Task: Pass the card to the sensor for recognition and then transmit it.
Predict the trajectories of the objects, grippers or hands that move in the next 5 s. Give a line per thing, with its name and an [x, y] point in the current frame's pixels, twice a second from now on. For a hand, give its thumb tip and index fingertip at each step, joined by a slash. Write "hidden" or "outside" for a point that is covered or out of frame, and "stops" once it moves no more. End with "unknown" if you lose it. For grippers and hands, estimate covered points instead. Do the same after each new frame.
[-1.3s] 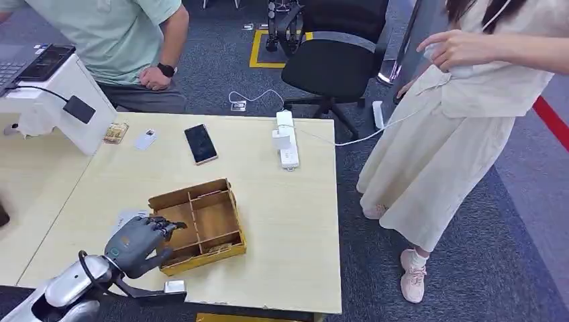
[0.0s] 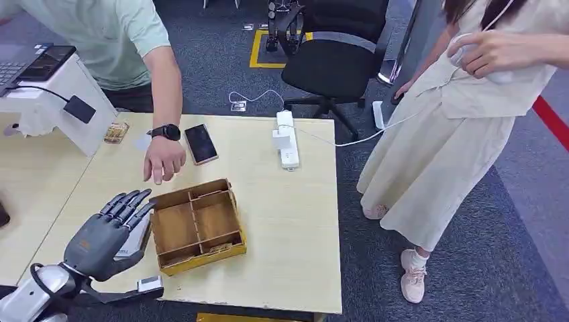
yellow cardboard organizer box: [197, 226] [205, 224] [212, 222] [217, 221] [217, 221] [217, 221] [217, 221] [217, 221] [217, 221] [217, 221] [214, 225]
gold patterned card: [180, 260] [183, 254] [186, 249] stops
grey robot hand: [142, 254]/[154, 205] [138, 257]/[150, 207] [135, 260]/[147, 209] [140, 264]/[154, 213] [158, 270]/[175, 219] [177, 275]/[196, 226] [174, 274]/[194, 225] [173, 274]/[194, 226] [177, 277]/[198, 229] [185, 270]/[202, 232] [189, 259]/[199, 242]
seated person's hand with watch: [146, 180]/[158, 183] [145, 140]/[154, 146] [144, 101]/[150, 108] [143, 78]/[148, 86] stops
standing person's right-side hand holding controller: [457, 43]/[447, 55] [463, 49]/[453, 61] [469, 55]/[459, 66] [468, 56]/[458, 67] [456, 50]/[446, 61] [445, 44]/[434, 54] [446, 52]/[435, 61] [444, 57]/[434, 66] [439, 56]/[428, 65] [438, 54]/[428, 64] [438, 50]/[429, 59]

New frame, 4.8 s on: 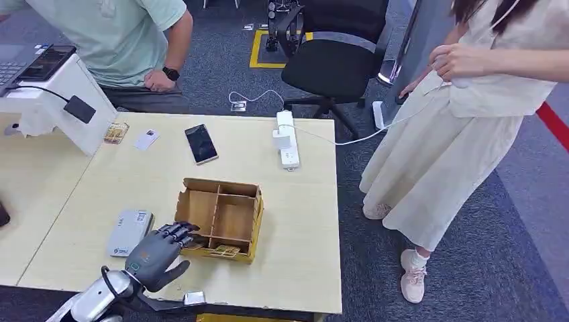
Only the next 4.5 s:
yellow cardboard organizer box: [217, 221] [211, 232] [210, 229] [212, 221] [211, 214] stops
gold patterned card: [188, 245] [185, 251] [186, 249] [188, 238] [176, 208] [147, 171] [132, 129] [134, 110] [143, 110] [148, 108]
gold patterned card: [226, 251] [217, 266] [220, 260] [218, 253] [214, 245] stops
grey robot hand: [188, 263]/[201, 239] [192, 253]/[196, 246] [193, 251]/[196, 243] [194, 238]/[196, 231] [183, 209]/[185, 202] [150, 171]/[152, 165] [135, 131]/[136, 123] [138, 117]/[136, 109] [147, 116]/[145, 108] [153, 112]/[151, 103]
seated person's hand with watch: [144, 80]/[149, 88] [144, 80]/[149, 88] [144, 80]/[149, 88] [144, 80]/[149, 88] [142, 79]/[148, 87] [134, 84]/[140, 91] [128, 91]/[137, 101] [134, 104]/[142, 113] [154, 111]/[155, 118] [161, 107]/[161, 113]
standing person's right-side hand holding controller: [438, 52]/[429, 61] [438, 47]/[429, 56] [437, 32]/[428, 43] [434, 12]/[424, 23] [435, 2]/[428, 11] [421, 0]/[416, 7] outside outside outside outside

